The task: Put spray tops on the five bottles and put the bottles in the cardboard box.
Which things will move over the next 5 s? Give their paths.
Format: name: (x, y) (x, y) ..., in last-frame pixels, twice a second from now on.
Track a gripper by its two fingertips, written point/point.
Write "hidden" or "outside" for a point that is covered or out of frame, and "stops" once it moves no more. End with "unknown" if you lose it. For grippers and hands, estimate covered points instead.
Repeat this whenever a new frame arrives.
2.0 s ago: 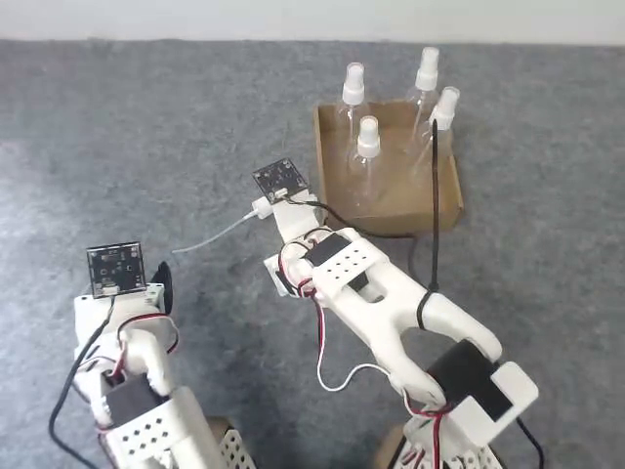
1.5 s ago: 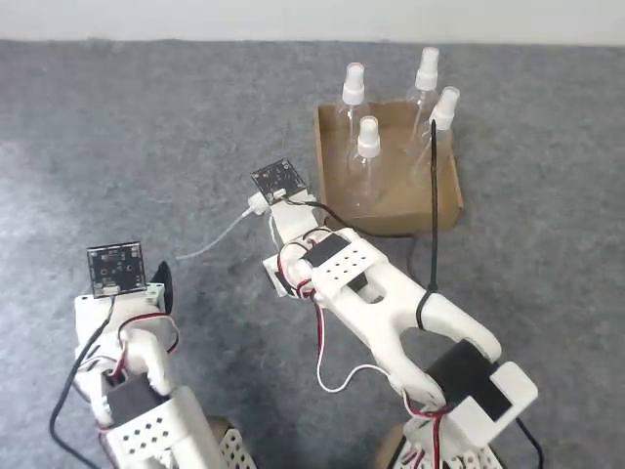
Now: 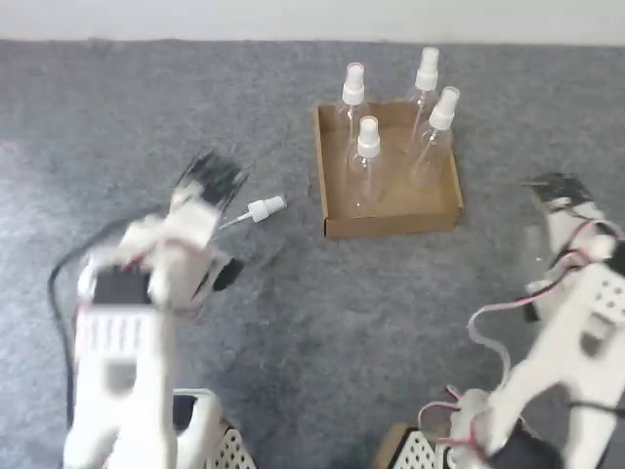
white spray top with tube: (249, 216) (249, 216) (244, 219) (229, 228) (220, 244) hidden hidden hidden hidden (168, 193) (170, 197)
clear plastic bottle: (540, 258) (571, 277) (572, 274) (571, 274) (570, 274) hidden hidden hidden hidden hidden hidden
left gripper: (193, 239)/(241, 263) (236, 184)/(273, 201) (249, 197)/(279, 214) (236, 213)/(255, 227) (225, 244)/(240, 254) (223, 272)/(238, 278) (223, 272)/(238, 278) (223, 272)/(238, 278) (224, 264)/(240, 270) (151, 177)/(182, 171) (153, 180)/(183, 173)
right gripper: (529, 292)/(557, 280) (557, 305)/(586, 292) (556, 307)/(586, 293) (555, 307)/(584, 293) (558, 297)/(588, 284) (565, 273)/(595, 263) (552, 269)/(584, 253) (546, 270)/(582, 249) (522, 211)/(553, 199) (353, 239)/(379, 223) (314, 258)/(338, 237)

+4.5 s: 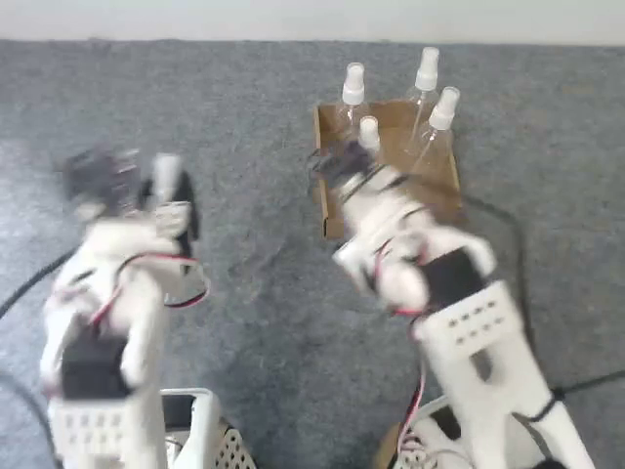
white spray top with tube: (168, 193) (170, 197) (172, 201) (195, 205) (204, 206) (222, 211) (253, 224) (285, 237) (289, 238) (307, 226) (329, 213)
clear plastic bottle: hidden hidden hidden (259, 295) (260, 291) (269, 282) (283, 281) (298, 280) (296, 272) (312, 260) (331, 249)
left gripper: (151, 177)/(182, 171) (153, 180)/(183, 173) (155, 184)/(185, 176) (178, 185)/(207, 175) (189, 187)/(218, 180) (210, 195)/(238, 192) (243, 210)/(271, 211) (276, 224)/(305, 231) (279, 223)/(310, 231) (273, 221)/(309, 232) (232, 214)/(293, 228)
right gripper: (353, 239)/(379, 223) (314, 258)/(338, 237) (275, 277)/(298, 251) (245, 292)/(265, 265) (243, 291)/(264, 261) (248, 286)/(272, 252) (263, 284)/(290, 249) (278, 281)/(307, 245) (273, 265)/(309, 235) (284, 244)/(324, 223) (303, 228)/(345, 211)

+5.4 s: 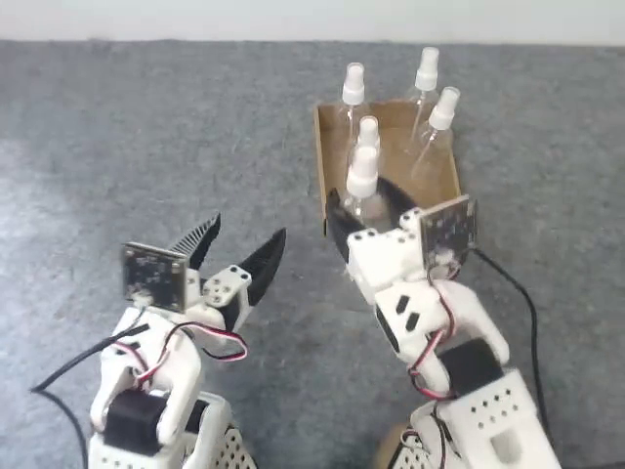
white spray top with tube: (362, 177) (277, 156) (301, 224) (322, 263) (334, 287) (334, 287) (334, 286) (323, 271) (308, 250) hidden (316, 243)
clear plastic bottle: (363, 217) (287, 200) (269, 235) (260, 256) (255, 269) (255, 269) (255, 269) (255, 269) (255, 269) (255, 269) hidden
left gripper: (220, 213)/(285, 228) (252, 235)/(314, 278) (237, 225)/(296, 264) (215, 224)/(275, 244) (201, 223)/(263, 233) (201, 223)/(263, 232) (180, 223)/(242, 225) (123, 252)/(179, 244) (89, 301)/(131, 291) (95, 310)/(137, 301) (95, 310)/(137, 301)
right gripper: (333, 189)/(378, 177) (257, 184)/(298, 165) (267, 206)/(281, 200) (300, 245)/(317, 234) (319, 271)/(337, 257) (318, 274)/(337, 261) (320, 270)/(340, 258) (314, 266)/(334, 252) (286, 262)/(311, 242) (240, 259)/(272, 230) (240, 280)/(265, 252)

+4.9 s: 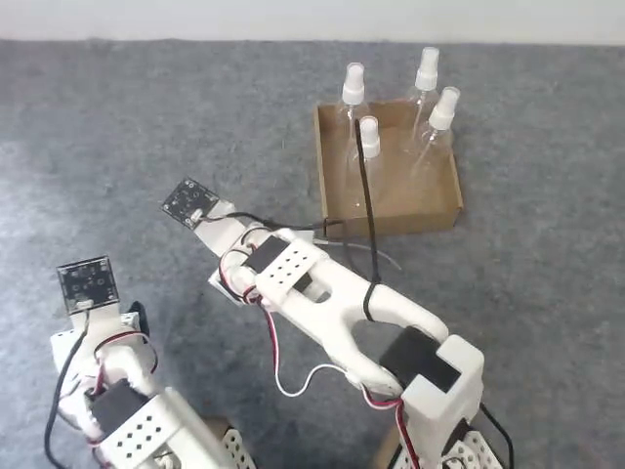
right gripper: (238, 280)/(266, 251) (246, 278)/(264, 257) (379, 239)/(405, 227) (565, 281)/(591, 285) (562, 287)/(588, 291) (560, 297)/(584, 293) (559, 311)/(578, 291) (565, 314)/(579, 287) (572, 317)/(579, 283) (578, 320)/(580, 279) (577, 320)/(579, 278)

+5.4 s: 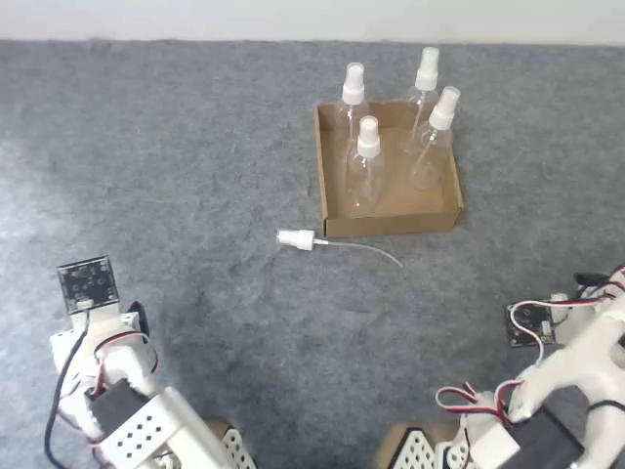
left gripper: (95, 310)/(137, 301) (95, 310)/(137, 301) (95, 310)/(137, 301) (95, 310)/(137, 301) (97, 309)/(139, 301) (107, 305)/(149, 299) (117, 300)/(160, 297) (136, 290)/(179, 292) (191, 257)/(237, 272) (242, 228)/(287, 230) (259, 237)/(300, 234)
right gripper: (576, 320)/(578, 278) (596, 326)/(600, 283) (585, 333)/(588, 292) (573, 340)/(577, 301) (564, 344)/(570, 309) (560, 334)/(577, 308) (556, 324)/(583, 308) (555, 315)/(591, 309) (564, 315)/(600, 315) stops

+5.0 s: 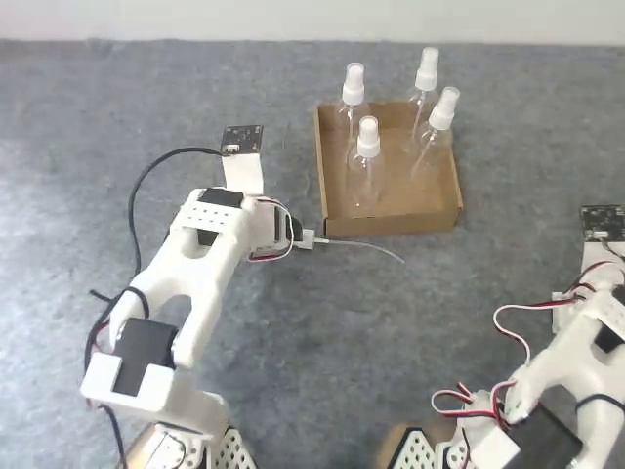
white spray top with tube: (316, 243) (316, 243) (316, 243) (315, 250) (312, 268) (311, 275) (311, 274) (313, 274) (288, 293) (267, 308) (260, 313)
left gripper: (259, 237)/(300, 234) (254, 224)/(296, 223) (257, 210)/(300, 211) (257, 216)/(299, 218) (249, 227)/(290, 234) (258, 245)/(299, 249) (275, 260)/(316, 257) (277, 262)/(318, 256) (274, 270)/(302, 268) (272, 274)/(290, 277) (270, 276)/(289, 283)

